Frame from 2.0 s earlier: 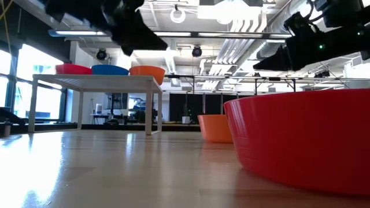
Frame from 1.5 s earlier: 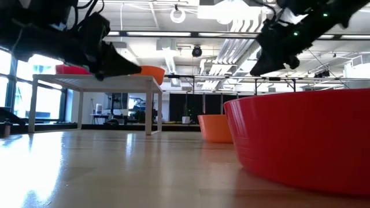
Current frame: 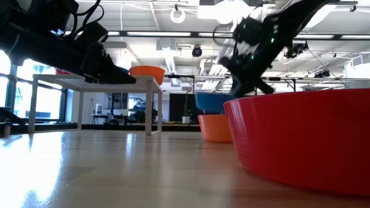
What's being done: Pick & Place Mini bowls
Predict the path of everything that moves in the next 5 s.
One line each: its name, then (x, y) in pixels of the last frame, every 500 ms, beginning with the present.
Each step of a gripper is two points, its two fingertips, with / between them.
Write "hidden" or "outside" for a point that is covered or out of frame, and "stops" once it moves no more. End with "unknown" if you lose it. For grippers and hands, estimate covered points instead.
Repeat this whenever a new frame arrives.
blue mini bowl: (219, 104) (177, 94) (152, 114) (147, 127) (145, 128) (145, 128) (145, 128) (145, 128) (143, 128) (114, 107) (82, 113)
robot's left gripper: (136, 80)/(136, 80) (135, 80)/(135, 80) (135, 80)/(135, 80) (136, 80)/(136, 80) (135, 84)/(135, 84) (143, 80)/(143, 80) (144, 76)/(144, 75) (139, 90)/(136, 89) (128, 120)/(126, 121) (113, 106)/(113, 106) (76, 89)/(76, 89)
robot's right gripper: (228, 100)/(229, 100) (190, 71)/(190, 71) (164, 110)/(164, 110) (155, 99)/(157, 102) (186, 54)/(186, 54) (226, 52)/(226, 53) (244, 66)/(244, 66) (246, 61)/(246, 61) stops

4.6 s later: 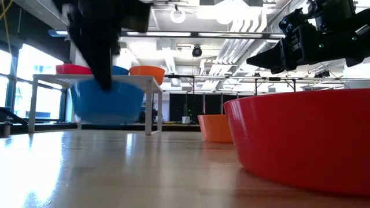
blue mini bowl: (107, 102) (75, 115) (50, 125) (54, 117) (74, 76) (89, 51) (97, 52) (105, 53) (108, 58) (110, 58) (111, 61)
robot's left gripper: (110, 90)/(110, 90) (72, 104)/(72, 104) (61, 111)/(60, 112) (56, 122)/(54, 125) (58, 105)/(58, 105) (99, 14)/(99, 14) (123, 25)/(123, 25) (111, 46)/(111, 46) (113, 53)/(113, 53) (115, 53)/(115, 53) (115, 57)/(115, 57)

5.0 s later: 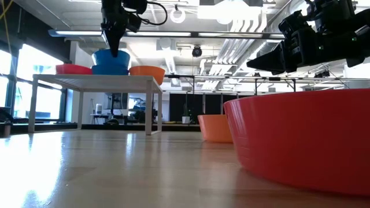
blue mini bowl: (111, 61) (111, 62) (111, 62) (110, 63) (110, 66) (109, 72) stops
robot's left gripper: (115, 57)/(115, 57) (114, 57)/(114, 57) (114, 60)/(114, 60) (114, 60)/(114, 60) (113, 62)/(113, 62) (110, 60)/(111, 60) (121, 41)/(121, 41) (145, 47)/(145, 47) (154, 40)/(154, 40) (142, 48)/(142, 48) (141, 53)/(141, 53)
robot's right gripper: (247, 64)/(247, 65) (247, 64)/(247, 64) (247, 64)/(247, 64) (247, 64)/(247, 64) (247, 64)/(247, 64) (247, 64)/(247, 64) (247, 64)/(247, 64) (247, 65)/(247, 65) (248, 71)/(247, 71) (259, 90)/(261, 93) (248, 109)/(254, 113)

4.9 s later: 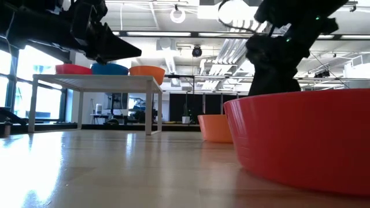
orange mini bowl: (228, 129) (225, 126) (184, 114) (147, 120) (131, 125) (130, 125) (134, 124) (132, 126) (131, 122) (132, 99) (140, 80)
robot's left gripper: (141, 51)/(141, 51) (140, 54)/(140, 54) (140, 54)/(140, 54) (140, 55)/(140, 55) (139, 60)/(139, 60) (138, 69)/(138, 69) (136, 75)/(136, 75) (135, 110)/(134, 108) (129, 129)/(128, 131) (142, 78)/(142, 78) (168, 18)/(168, 18)
robot's right gripper: (249, 101)/(255, 106) (243, 117)/(244, 118) (199, 97)/(199, 97) (155, 105)/(156, 105) (156, 87)/(157, 88) (195, 82)/(195, 82) (226, 78)/(226, 78) (230, 75)/(230, 75) (231, 77)/(231, 77) stops

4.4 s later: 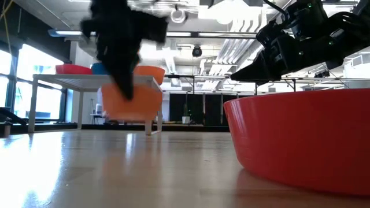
orange mini bowl: (131, 103) (139, 84) (147, 65) (150, 59) (150, 63) (149, 67) (147, 70) (147, 73) stops
robot's left gripper: (132, 100)/(132, 100) (170, 16)/(170, 16) (155, 45)/(155, 45) (157, 60)/(157, 60) (156, 60)/(156, 60) (156, 62)/(156, 62) (153, 64)/(154, 64) (152, 63)/(154, 62) (162, 39)/(162, 39) (170, 38)/(170, 38) (167, 43)/(167, 43)
robot's right gripper: (231, 78)/(231, 78) (231, 79)/(231, 79) (231, 79)/(231, 79) (232, 81)/(232, 81) (234, 82)/(234, 83) (234, 82)/(234, 82) (234, 82)/(234, 82) (233, 79)/(233, 79) (233, 80)/(233, 80) (233, 81)/(233, 81) (237, 86)/(238, 87)

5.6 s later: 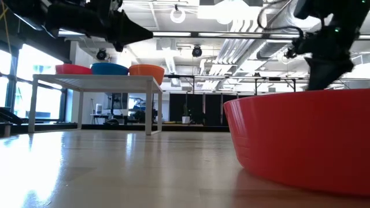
red mini bowl: hidden hidden hidden hidden hidden hidden (189, 119) (155, 127) stops
robot's left gripper: (153, 33)/(153, 33) (153, 36)/(153, 36) (153, 36)/(153, 36) (153, 36)/(153, 36) (153, 37)/(153, 36) (153, 36)/(153, 36) (153, 36)/(153, 36) (153, 38)/(153, 38) (152, 35)/(152, 35) (149, 45)/(149, 45) (141, 64)/(141, 64)
robot's right gripper: (309, 92)/(316, 94) (333, 123)/(339, 124) (314, 113)/(318, 114) (317, 119)/(327, 120) (329, 128)/(330, 129) (267, 103)/(267, 103) (202, 118)/(202, 118) (167, 115)/(169, 116) (187, 88)/(187, 88) (228, 75)/(228, 76) (257, 81)/(257, 81)

